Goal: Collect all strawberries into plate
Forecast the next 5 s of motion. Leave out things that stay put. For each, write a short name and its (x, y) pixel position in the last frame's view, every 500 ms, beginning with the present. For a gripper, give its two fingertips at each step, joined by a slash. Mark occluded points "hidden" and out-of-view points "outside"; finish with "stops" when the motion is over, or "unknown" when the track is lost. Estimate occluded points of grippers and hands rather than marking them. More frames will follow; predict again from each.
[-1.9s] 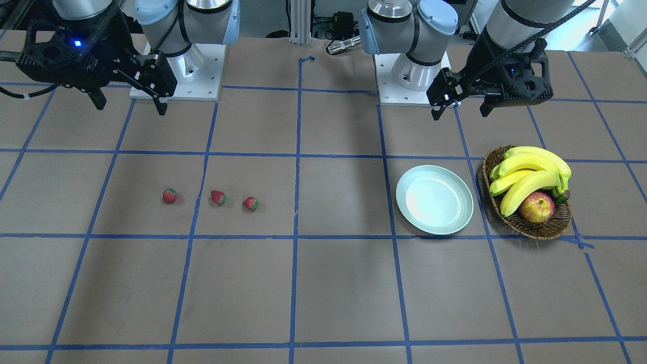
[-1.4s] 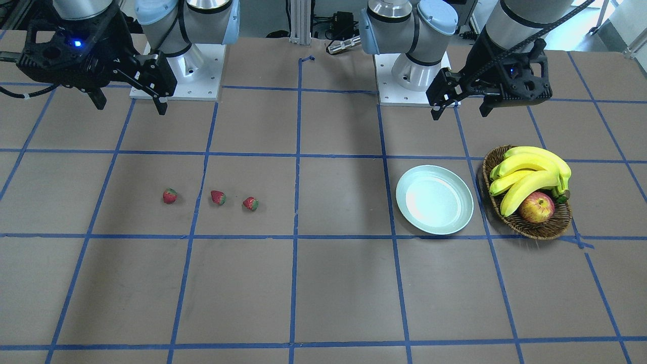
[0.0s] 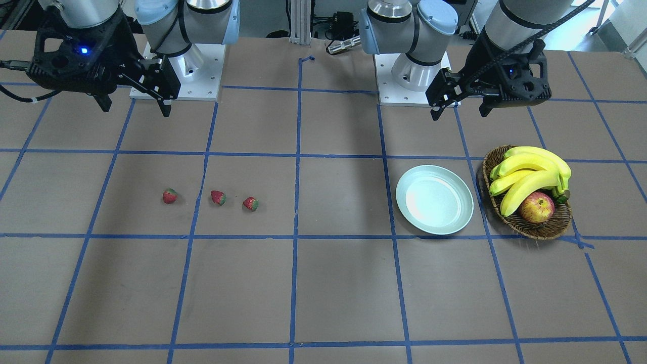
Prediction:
red strawberry: (251, 203) (251, 203) (251, 203) (251, 203) (251, 203) (251, 203) (254, 203) (273, 199) (292, 195) (316, 192) (346, 192)
robot's right gripper: (167, 114)/(112, 109) (187, 139)/(135, 134) (238, 179)/(192, 174) (267, 200)/(228, 197) (268, 202)/(233, 199) (266, 199)/(236, 196) (264, 201)/(239, 199) (258, 203)/(244, 201) (279, 199)/(265, 197) (327, 189)/(313, 186) (359, 191)/(346, 188)

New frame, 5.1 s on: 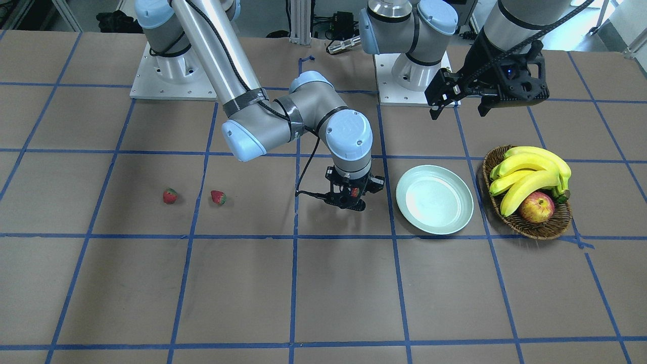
red strawberry: (217, 197) (217, 197) (217, 197) (217, 197) (217, 197) (217, 197) (237, 198) (283, 199) (308, 198) (324, 197) (321, 196)
robot's right gripper: (363, 191)/(349, 188) (368, 190)/(340, 184) (312, 191)/(275, 188) (262, 203)/(225, 205) (234, 203)/(199, 209) (229, 196)/(207, 201) (232, 195)/(221, 197) (290, 196)/(278, 197) (327, 196)/(315, 196) (333, 193)/(309, 194) (302, 203)/(265, 200)

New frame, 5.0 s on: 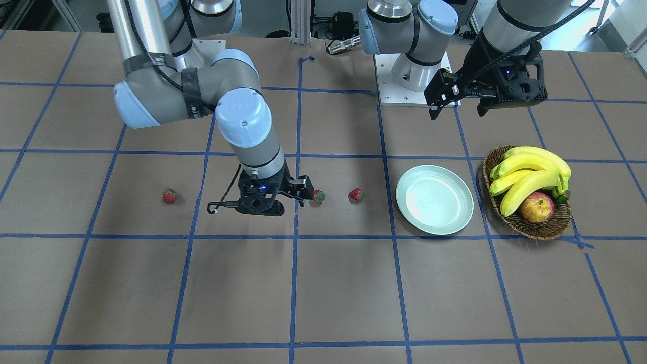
red strawberry: (170, 196) hidden hidden (170, 196) (170, 197) (176, 199) (196, 205) hidden hidden (347, 204) (346, 205)
robot's left gripper: (477, 113)/(433, 116) (477, 113)/(433, 116) (477, 113)/(433, 116) (477, 113)/(433, 116) (477, 113)/(433, 116) (477, 113)/(433, 116) (476, 114)/(432, 117) (475, 116)/(432, 118) (472, 116)/(429, 118) (470, 119)/(428, 122) (461, 136)/(420, 138)
robot's right gripper: (301, 203)/(264, 200) (223, 213)/(183, 210) (180, 208)/(143, 206) (192, 196)/(160, 194) (188, 197)/(165, 195) (175, 200)/(163, 199) (214, 207)/(201, 206) (305, 207)/(292, 208) (341, 206)/(329, 207) (349, 202)/(336, 204) (354, 193)/(320, 198)

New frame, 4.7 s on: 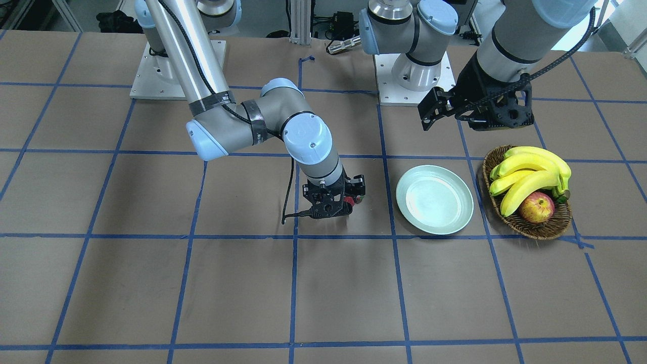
robot's left gripper: (467, 125)/(426, 127) (452, 151)/(410, 152) (422, 193)/(381, 191) (388, 214)/(351, 208) (375, 214)/(340, 206) (362, 213)/(329, 203) (361, 208)/(330, 198) (351, 205)/(338, 200) (351, 208)/(339, 205) (397, 211)/(384, 208) (452, 200)/(440, 199)
robot's right gripper: (353, 199)/(330, 202) (339, 189)/(302, 193) (261, 167)/(217, 165) (212, 130)/(162, 125) (198, 115)/(142, 110) (217, 115)/(163, 115) (221, 118)/(168, 119) (221, 119)/(168, 120) (217, 121)/(163, 121) (205, 124)/(151, 122) (204, 124)/(150, 122)

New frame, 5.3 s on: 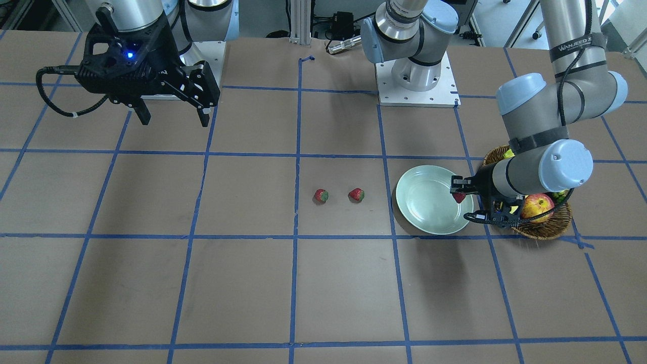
robot's left gripper: (461, 191)/(450, 190) (459, 191)/(449, 190) (464, 195)/(441, 195) (448, 203)/(414, 204) (400, 199)/(365, 201) (377, 195)/(344, 195) (371, 189)/(339, 189) (368, 188)/(339, 188) (355, 190)/(350, 190) (355, 196)/(353, 196) (365, 196)/(345, 197)

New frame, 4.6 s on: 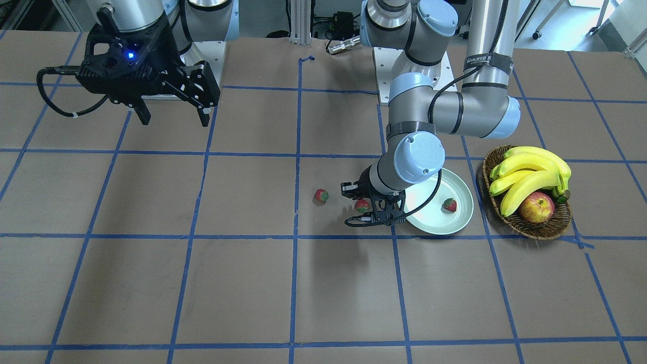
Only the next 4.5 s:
red strawberry: (362, 205) (360, 206) (359, 207) (357, 207) (356, 207) (380, 207) (424, 207) (428, 202) (425, 200) (422, 198)
robot's left gripper: (356, 196)/(352, 196) (367, 196)/(343, 198) (371, 197)/(340, 199) (367, 198)/(341, 200) (357, 201)/(347, 201) (370, 206)/(361, 207) (423, 201)/(414, 202) (434, 193)/(425, 193) (443, 192)/(417, 194) (395, 193)/(362, 198)

